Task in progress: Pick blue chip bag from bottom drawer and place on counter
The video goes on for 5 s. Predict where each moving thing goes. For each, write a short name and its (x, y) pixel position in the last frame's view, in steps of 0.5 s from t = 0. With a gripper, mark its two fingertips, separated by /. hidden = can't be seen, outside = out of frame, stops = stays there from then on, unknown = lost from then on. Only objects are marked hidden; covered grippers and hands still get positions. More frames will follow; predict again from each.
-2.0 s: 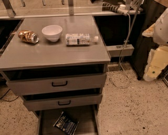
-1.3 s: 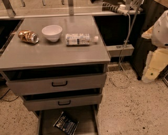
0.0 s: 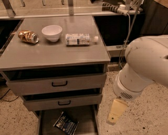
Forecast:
robot gripper: (110, 123)/(116, 82) (106, 130)/(112, 91) (101, 133)/(106, 99) (95, 134)/(100, 108) (90, 134)/(94, 116) (89, 134)/(94, 115) (87, 134)/(93, 113) (81, 134)/(88, 119) (75, 134)/(82, 122) (74, 134)/(81, 122) (72, 134)/(80, 122)

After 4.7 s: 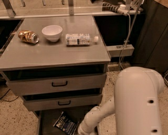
robot gripper: (73, 134)/(81, 123) (71, 134)/(79, 122) (68, 134)/(77, 122) (65, 134)/(75, 121) (62, 134)/(73, 119) (60, 134)/(71, 118) (59, 134)/(71, 118) (60, 134)/(72, 118) (61, 134)/(71, 119) (62, 131)/(69, 122) (63, 130)/(67, 124)

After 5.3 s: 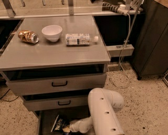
blue chip bag: (64, 126) (64, 125) (65, 124) (66, 125) (67, 126) (67, 124) (68, 123) (68, 122) (68, 118) (70, 114) (70, 113)
robot gripper: (63, 129)/(67, 125) (63, 128)/(67, 124) (64, 127)/(68, 124) (65, 128)/(69, 124) (66, 129)/(71, 125) (65, 128)/(70, 124) (67, 127)/(72, 122) (66, 125)/(71, 121) (66, 122)/(72, 117) (68, 118)/(74, 113) (68, 117)/(74, 112)

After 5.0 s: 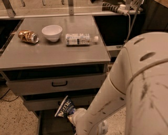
blue chip bag: (70, 113) (71, 110) (73, 108) (73, 106) (74, 106) (75, 102) (74, 96) (69, 88) (65, 82) (59, 70) (53, 57)
robot gripper: (68, 117)/(74, 112) (69, 115)/(76, 109) (70, 114)/(78, 108) (71, 112)/(79, 105) (72, 112)/(80, 105) (72, 108)/(80, 101) (71, 103)/(80, 94) (66, 95)/(75, 85) (62, 90)/(71, 79) (56, 77)/(65, 67) (50, 65)/(59, 54)

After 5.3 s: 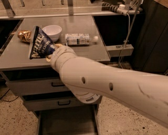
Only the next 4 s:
blue chip bag: (49, 49) (51, 43) (52, 38) (52, 35) (51, 37) (50, 39) stops
robot gripper: (47, 56)/(55, 46) (49, 50)/(56, 40) (51, 44)/(57, 33) (52, 40)/(58, 30) (50, 42)/(56, 32) (49, 44)/(55, 34) (48, 47)/(57, 33) (46, 51)/(60, 29) (45, 55)/(64, 25)

